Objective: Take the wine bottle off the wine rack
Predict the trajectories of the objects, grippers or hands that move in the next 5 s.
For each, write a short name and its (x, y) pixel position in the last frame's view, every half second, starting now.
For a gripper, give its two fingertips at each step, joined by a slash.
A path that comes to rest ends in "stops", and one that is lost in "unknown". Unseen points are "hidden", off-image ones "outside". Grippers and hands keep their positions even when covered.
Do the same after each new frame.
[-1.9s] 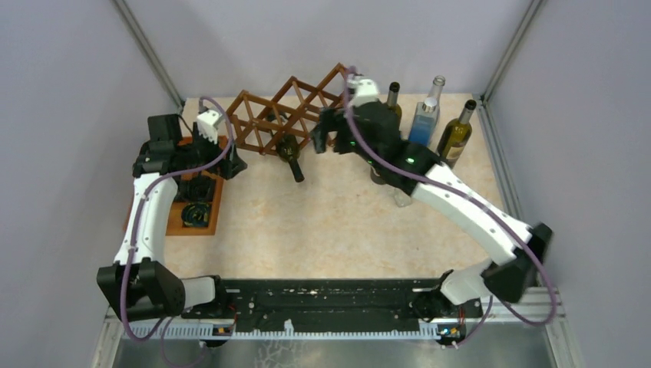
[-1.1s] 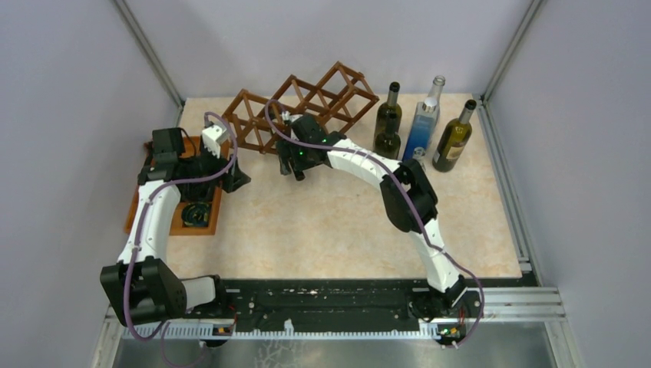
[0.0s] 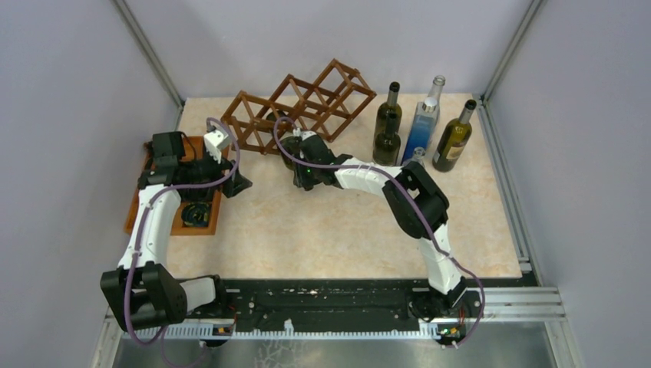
dark green wine bottle with white label: (289, 148) (298, 170) (291, 184) (282, 196) (271, 213) (271, 213) (281, 200) (283, 199) (285, 202) (317, 203) (348, 189)
robot's left gripper: (234, 166)/(251, 182) (236, 167)/(251, 189) (253, 181)/(258, 212) (271, 190)/(266, 219) (274, 189)/(267, 215) (272, 193)/(267, 217) (275, 199)/(279, 225) (281, 201)/(287, 223) (282, 202)/(288, 224) (277, 191)/(288, 214) (269, 186)/(283, 206)
robot's right gripper: (295, 182)/(302, 180) (304, 203)/(311, 201) (307, 225)/(314, 223) (307, 241)/(314, 238) (295, 250)/(301, 247) (285, 241)/(305, 229) (299, 194)/(327, 186) (282, 179)/(307, 174) (281, 164)/(289, 162) (322, 173)/(331, 171) (347, 158)/(355, 156)

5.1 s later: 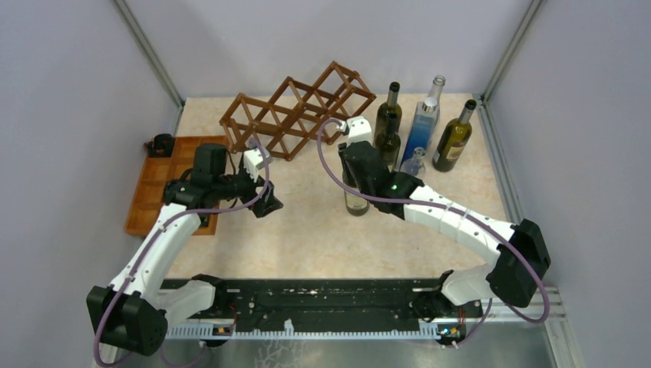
robot's left gripper: (267, 184)/(282, 204) (258, 177)/(276, 195) (247, 165)/(267, 180) (220, 163)/(243, 175) (224, 173)/(245, 185) (225, 173)/(246, 185) (228, 174)/(249, 186) (234, 180)/(253, 190) (236, 184)/(256, 192) (230, 172)/(251, 179) (231, 173)/(254, 180)
robot's right gripper: (349, 158)/(357, 156) (337, 162)/(369, 154) (342, 140)/(378, 134) (397, 157)/(435, 158) (414, 169)/(449, 178) (424, 162)/(453, 175) (436, 166)/(462, 181) (451, 174)/(476, 193) (451, 183)/(477, 201) (442, 177)/(469, 190) (429, 175)/(458, 182)

